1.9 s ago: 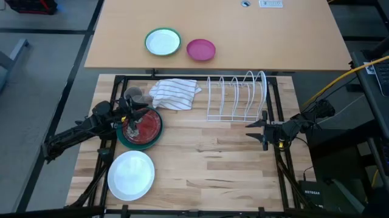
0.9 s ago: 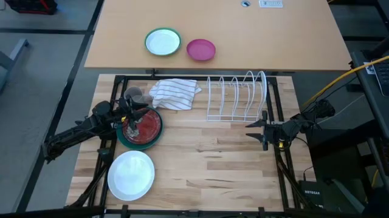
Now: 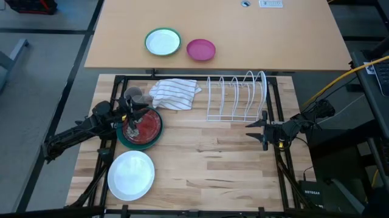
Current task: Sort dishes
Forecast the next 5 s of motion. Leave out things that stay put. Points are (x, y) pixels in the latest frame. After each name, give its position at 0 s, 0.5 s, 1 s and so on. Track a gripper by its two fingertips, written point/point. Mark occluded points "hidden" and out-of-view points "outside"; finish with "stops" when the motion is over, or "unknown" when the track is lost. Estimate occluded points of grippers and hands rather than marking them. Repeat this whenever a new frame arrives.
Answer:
robot's left gripper: (149, 106)/(150, 110) (149, 107)/(149, 111) (143, 113)/(142, 118) (152, 122)/(151, 126) (153, 141)/(151, 146) (153, 134)/(153, 139) (149, 138)/(149, 143) (147, 141)/(148, 146) (146, 139)/(147, 142) stops
robot's right gripper: (246, 133)/(246, 127) (246, 132)/(246, 125) (246, 130)/(247, 122) (250, 125)/(251, 117) (250, 125)/(251, 117) (249, 126)/(250, 118) (242, 131)/(243, 124) (238, 132)/(239, 125) (234, 134)/(235, 127) (226, 139)/(227, 132) (214, 138)/(215, 131)

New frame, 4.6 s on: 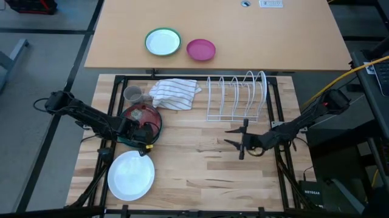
red patterned plate: (141, 121) (141, 121) (140, 123) (140, 120) (140, 113) stops
large teal plate: (139, 127) (139, 127) (139, 127) (140, 123) (140, 116) (141, 114) stops
clear plastic cup: (134, 96) (134, 96) (134, 96) (134, 93) (133, 87) stops
robot's left gripper: (147, 141)/(147, 141) (147, 141)/(147, 141) (141, 137)/(143, 143) (137, 134)/(138, 139) (140, 128)/(140, 130) (141, 129)/(141, 129) (144, 130)/(144, 130) (148, 130)/(148, 130) stops
robot's right gripper: (224, 139)/(225, 132) (213, 139)/(213, 132) (209, 143)/(209, 136) (209, 143)/(209, 136) (209, 143)/(209, 136) (207, 141)/(208, 134) (193, 135)/(193, 129) (168, 128)/(167, 123) (162, 120)/(159, 116) (164, 116)/(160, 112) (162, 125)/(158, 120)

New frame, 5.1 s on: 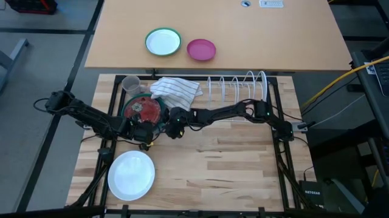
red patterned plate: (142, 113) (142, 113) (141, 111) (143, 112) (147, 114) (149, 114) (150, 115) (151, 115) (152, 116) (153, 116) (155, 114)
large teal plate: (143, 114) (143, 114) (143, 113) (144, 113) (147, 115) (149, 116) (150, 117) stops
robot's left gripper: (148, 130)/(148, 132) (144, 128)/(145, 131) (144, 127)/(144, 127) (148, 127)/(148, 127) (153, 127)/(154, 127) (156, 128)/(156, 128) (157, 128)/(157, 128) (156, 126)/(157, 130) (152, 126)/(153, 132) (152, 124)/(153, 128) (154, 124)/(154, 125)

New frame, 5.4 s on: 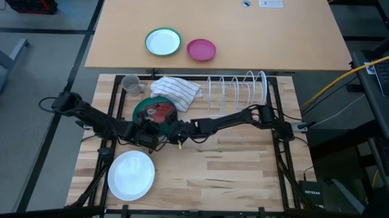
red patterned plate: (157, 113) (161, 112) (170, 110) (185, 111) (201, 100) (216, 86) (217, 88) (217, 88) stops
robot's left gripper: (154, 123)/(154, 124) (158, 120)/(158, 121) (163, 117)/(163, 118) (176, 119)/(176, 120) (204, 108)/(204, 108) (214, 92)/(214, 93) (214, 93)/(215, 94) stops
robot's right gripper: (169, 125)/(166, 120) (176, 121)/(173, 116) (194, 108)/(192, 102) (229, 86)/(229, 78) (252, 81)/(254, 73) (254, 87)/(254, 79) (244, 94)/(244, 87) (256, 83)/(260, 77) (261, 81)/(267, 77) (259, 85)/(264, 81) (258, 82)/(260, 81)

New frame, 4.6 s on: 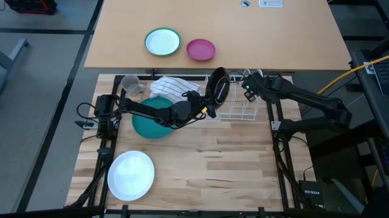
red patterned plate: (218, 89) (218, 91) (214, 89) (211, 87) (211, 87) (214, 89) (216, 90) (217, 93) (219, 96) stops
white wire dish rack: (233, 96) (232, 99) (229, 98) (226, 97) stops
robot's left gripper: (215, 94)/(216, 94) (216, 95)/(216, 95) (210, 89)/(211, 90) (208, 89)/(208, 89) (208, 88)/(208, 88) (216, 83)/(217, 83) (217, 93)/(217, 93) (217, 94)/(218, 94) (218, 96)/(220, 97) (219, 94)/(221, 95) (223, 91)/(226, 92)
robot's right gripper: (259, 84)/(263, 81) (257, 83)/(259, 82) (257, 84)/(258, 83) (253, 85)/(255, 84) (250, 84)/(252, 84) stops

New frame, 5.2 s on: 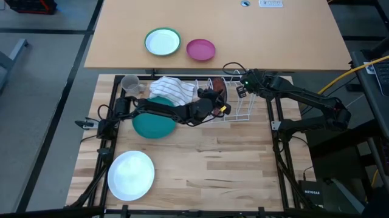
robot's left gripper: (223, 90)/(226, 91) (218, 85)/(220, 88) (181, 93)/(183, 96) (153, 100)/(154, 103) (152, 102)/(153, 105) (152, 102)/(153, 105) (149, 111)/(150, 114) (158, 131)/(158, 134) (159, 132)/(160, 140) (158, 132)/(159, 139) (161, 133)/(161, 134)
robot's right gripper: (250, 84)/(251, 83) (250, 83)/(252, 83) (250, 83)/(252, 83) (249, 85)/(250, 84) (249, 85)/(250, 84) (249, 86)/(254, 83) (250, 78)/(255, 75) (242, 87)/(245, 83) (243, 86)/(245, 82) (243, 85)/(245, 81) (244, 82)/(247, 77)

